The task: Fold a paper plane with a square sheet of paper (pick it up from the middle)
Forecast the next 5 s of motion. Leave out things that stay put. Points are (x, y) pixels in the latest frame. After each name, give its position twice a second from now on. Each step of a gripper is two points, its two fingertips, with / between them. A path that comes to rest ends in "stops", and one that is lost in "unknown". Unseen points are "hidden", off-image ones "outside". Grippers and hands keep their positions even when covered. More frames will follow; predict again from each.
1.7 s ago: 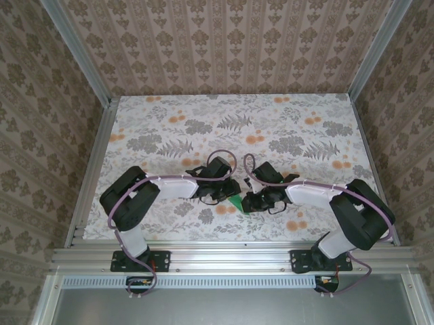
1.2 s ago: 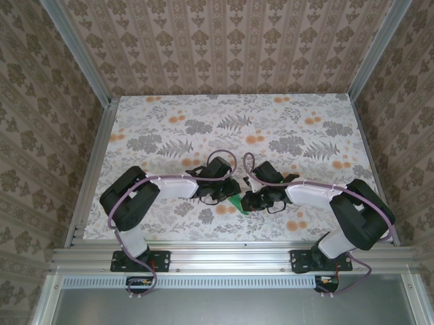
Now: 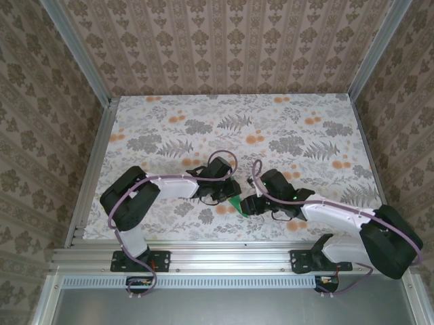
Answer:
green folded paper: (230, 192) (230, 192) (231, 192) (231, 192) (231, 192) (231, 192) (232, 191) (234, 188) (236, 184) stops
robot's left gripper: (232, 195)/(238, 192) (232, 195)/(238, 192) (232, 195)/(238, 192) (232, 195)/(238, 193) (232, 196)/(238, 193) (234, 193)/(240, 191) (234, 193)/(240, 191) (234, 193)/(240, 191) (239, 186)/(245, 185) (238, 185)/(245, 184) (236, 183)/(244, 183)
robot's right gripper: (241, 207)/(247, 204) (239, 209)/(240, 209) (236, 213)/(237, 214) (238, 219)/(239, 219) (239, 222)/(240, 222) (244, 206)/(244, 206) (240, 212)/(241, 212) (242, 212)/(243, 212) (247, 199)/(248, 200) (241, 199)/(242, 199) (242, 202)/(242, 202)

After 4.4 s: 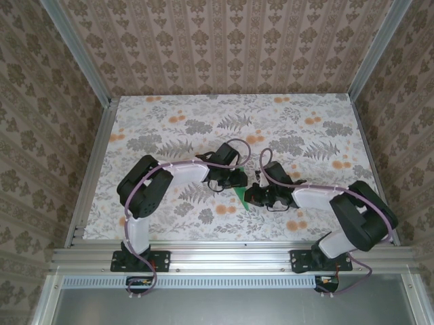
robot's left gripper: (238, 185)/(245, 184) (238, 185)/(244, 184) (234, 170)/(243, 169) (230, 178)/(236, 178) (232, 182)/(237, 181) (226, 177)/(231, 176) (217, 167)/(222, 166) (222, 157)/(228, 157) (236, 188)/(242, 188) (229, 179)/(234, 178) (212, 162)/(218, 161)

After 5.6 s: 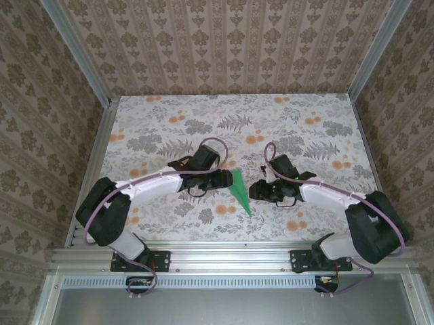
green folded paper: (237, 186) (237, 186) (237, 186) (237, 181) (238, 174) stops
robot's left gripper: (217, 183)/(229, 181) (219, 190)/(232, 187) (221, 190)/(228, 188) (219, 194)/(223, 192) (210, 191)/(215, 190) (203, 187)/(208, 185) (200, 188)/(206, 186) (195, 188)/(204, 185) (152, 173)/(175, 168) (108, 183)/(133, 174) (121, 169)/(145, 165)
robot's right gripper: (250, 195)/(257, 197) (241, 197)/(248, 199) (238, 200)/(243, 200) (234, 198)/(239, 198) (241, 184)/(242, 184) (241, 179)/(244, 178) (239, 182)/(245, 181) (237, 180)/(247, 178) (255, 145)/(282, 140) (301, 164)/(327, 167) (293, 154)/(316, 155)

